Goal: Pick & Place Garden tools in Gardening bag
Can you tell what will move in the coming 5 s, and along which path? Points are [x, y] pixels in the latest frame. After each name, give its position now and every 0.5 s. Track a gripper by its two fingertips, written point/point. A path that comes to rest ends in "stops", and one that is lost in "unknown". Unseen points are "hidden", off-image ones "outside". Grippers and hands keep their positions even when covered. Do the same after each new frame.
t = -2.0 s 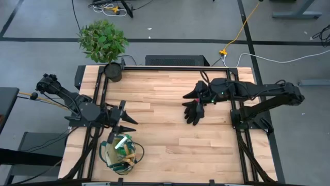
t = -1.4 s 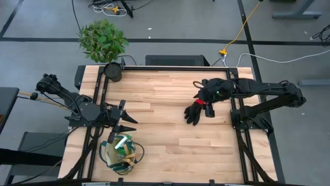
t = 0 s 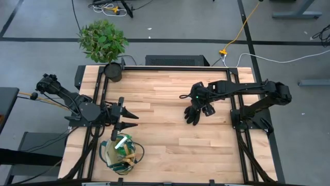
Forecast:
black glove with red cuff: [194, 111] [194, 111] [194, 111] [194, 111] [194, 111] [194, 111] [194, 111] [194, 111] [193, 111] [192, 110] [183, 107]
robot's right gripper: [200, 107]/[195, 96] [200, 107]/[195, 96] [202, 110]/[194, 101] [202, 113]/[193, 105] [200, 113]/[192, 105] [199, 112]/[191, 104] [198, 112]/[190, 106] [197, 110]/[192, 106] [195, 109]/[193, 107] [195, 108]/[194, 107] [186, 105]/[185, 104]

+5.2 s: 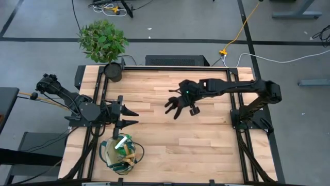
black glove with red cuff: [178, 105] [171, 97] [168, 83] [167, 80] [168, 73] [165, 68] [163, 67] [163, 68] [161, 70] [160, 73] [158, 75]
robot's left gripper: [139, 115]/[138, 121] [139, 115]/[138, 121] [139, 112]/[139, 119] [144, 99]/[145, 105] [146, 85]/[146, 93] [150, 79]/[152, 91] [153, 72]/[157, 83] [156, 67]/[161, 78] [155, 64]/[160, 75] [155, 64]/[160, 75] [161, 68]/[165, 79]
robot's right gripper: [181, 103]/[181, 102] [175, 95]/[175, 94] [174, 83]/[174, 82] [172, 80]/[172, 79] [172, 75]/[172, 74] [171, 70]/[171, 69] [169, 70]/[169, 69] [167, 72]/[168, 70] [167, 74]/[167, 73] [164, 77]/[165, 76] [162, 80]/[163, 79]

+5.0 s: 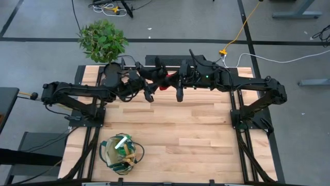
black glove with red cuff: [158, 75] [158, 76] [159, 76] [160, 78] [155, 79] [145, 91] [135, 109] [129, 123] [122, 142] [119, 148] [119, 152]
robot's left gripper: [161, 68]/[165, 79] [161, 70]/[164, 76] [162, 72]/[163, 75] [163, 75]/[163, 76] [159, 75]/[160, 76] [147, 90]/[147, 90] [138, 106]/[138, 106] [132, 124]/[132, 124] [124, 143]/[124, 144] [122, 151]/[121, 151] [123, 155]/[122, 155]
robot's right gripper: [162, 80]/[163, 79] [162, 80]/[163, 79] [162, 81]/[163, 79] [162, 82]/[163, 80] [166, 85]/[168, 76] [172, 92]/[172, 84] [175, 97]/[175, 92] [179, 102]/[179, 102] stops

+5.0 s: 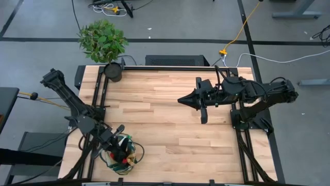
robot's left gripper: [123, 155]/[122, 155] [124, 155]/[123, 155] [123, 155]/[121, 157] [127, 151]/[121, 158] [127, 150]/[121, 158] [125, 152]/[120, 157] [130, 145]/[130, 145] [134, 139]/[134, 139] [139, 128]/[139, 128] [141, 123]/[141, 123] [141, 119]/[141, 119]
robot's right gripper: [178, 101]/[178, 101] [178, 101]/[178, 101] [178, 101]/[178, 101] [178, 101]/[178, 101] [178, 101]/[178, 101] [178, 101]/[178, 101] [178, 100]/[178, 100] [196, 92]/[196, 92] [205, 97]/[205, 97] [212, 100]/[212, 100] [212, 105]/[212, 105]

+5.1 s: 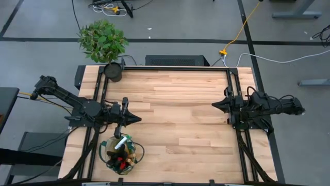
robot's right gripper: [212, 105]/[212, 105] [209, 105]/[209, 105] [208, 109]/[208, 109] [205, 111]/[205, 111] [205, 114]/[205, 114] [204, 113]/[204, 112] [204, 113]/[204, 112] [205, 113]/[204, 112] [207, 111]/[206, 110] stops

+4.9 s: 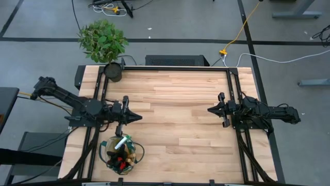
robot's left gripper: [142, 117]/[142, 117] [144, 114]/[144, 114] [144, 113]/[144, 113] [134, 113]/[134, 113] [130, 114]/[130, 114] stops

